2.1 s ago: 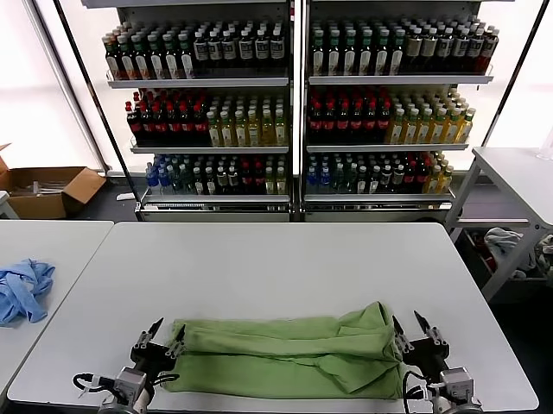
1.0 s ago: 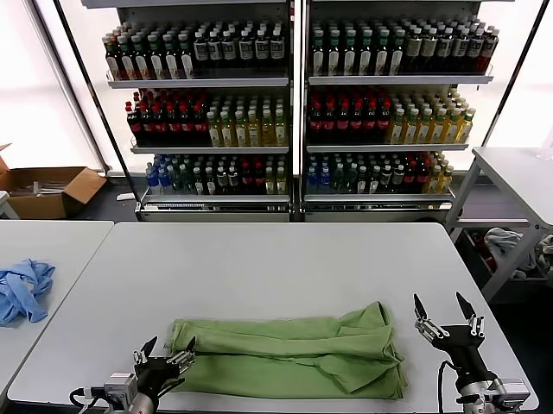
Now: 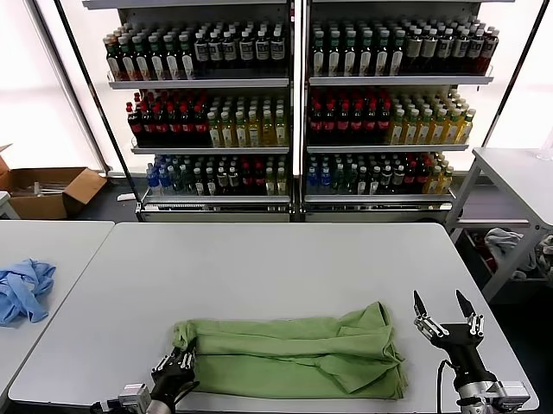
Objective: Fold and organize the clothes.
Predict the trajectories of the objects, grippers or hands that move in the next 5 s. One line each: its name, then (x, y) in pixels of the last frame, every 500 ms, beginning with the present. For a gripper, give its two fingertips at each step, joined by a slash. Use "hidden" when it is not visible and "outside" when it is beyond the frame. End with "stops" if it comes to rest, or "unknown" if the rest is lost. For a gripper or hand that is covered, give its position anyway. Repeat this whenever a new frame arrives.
green polo shirt: (292, 356) (260, 345) (197, 333) (140, 324) (171, 325) (185, 327) (189, 329) (193, 329) stops
robot's left gripper: (188, 343)/(199, 342) (168, 317)/(170, 316) (88, 293)/(90, 292) (51, 280)/(54, 279) (142, 280)/(144, 280) (196, 293)/(199, 293) (226, 302)/(229, 302) (230, 303)/(252, 307) (235, 302)/(272, 311) (152, 294)/(190, 294) (134, 315)/(169, 310)
robot's right gripper: (453, 294)/(413, 294) (462, 287)/(421, 286) (482, 284)/(440, 280) (483, 283)/(441, 279) (482, 284)/(440, 280) (478, 283)/(436, 280) (476, 285)/(434, 281) (472, 284)/(430, 281) stops

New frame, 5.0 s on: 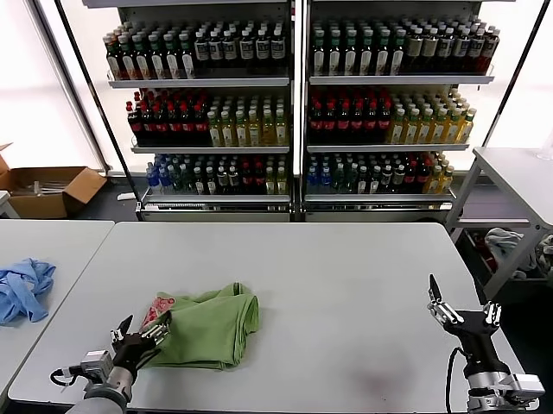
green polo shirt: (197, 329) (200, 328) (202, 326) (176, 313) (94, 292) (120, 306) (172, 303) (207, 306) stops
robot's left gripper: (134, 316)/(169, 311) (147, 321)/(171, 317) (166, 316)/(171, 316) (137, 290)/(140, 289) (63, 246)/(67, 246) (167, 292)/(170, 292) (216, 286)/(220, 287) (249, 274)/(273, 283) (209, 246)/(248, 259) (171, 245)/(214, 255) (165, 251)/(207, 261)
robot's right gripper: (471, 281)/(429, 278) (471, 281)/(429, 278) (470, 281)/(428, 277) (470, 278)/(428, 275) (469, 278)/(427, 275) (469, 279)/(428, 276) (468, 278)/(426, 275) (462, 277)/(421, 274) (421, 274)/(384, 273) (328, 293)/(295, 295) (285, 311)/(252, 315)

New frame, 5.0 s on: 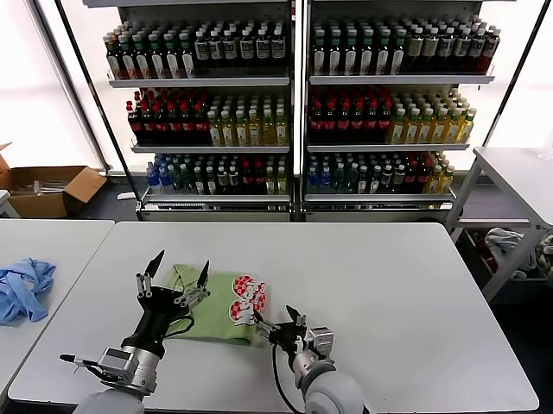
green polo shirt: (208, 306) (208, 306) (207, 305) (229, 303) (272, 303) (277, 303) stops
robot's left gripper: (165, 251)/(207, 261) (164, 255)/(206, 264) (166, 258)/(208, 267) (163, 260)/(205, 268) (166, 263)/(207, 271) (171, 269)/(211, 278) (163, 284)/(204, 292) (145, 310)/(186, 313) (138, 319)/(179, 320) (133, 318)/(175, 319) (131, 317)/(173, 318)
robot's right gripper: (285, 311)/(252, 315) (271, 309)/(245, 311) (257, 305)/(250, 306) (269, 300)/(267, 300) (324, 293)/(319, 293) (389, 276)/(363, 279) (449, 301)/(406, 304) (463, 339)/(417, 341) (467, 352)/(421, 353) (470, 354)/(423, 355) (470, 356)/(423, 356)

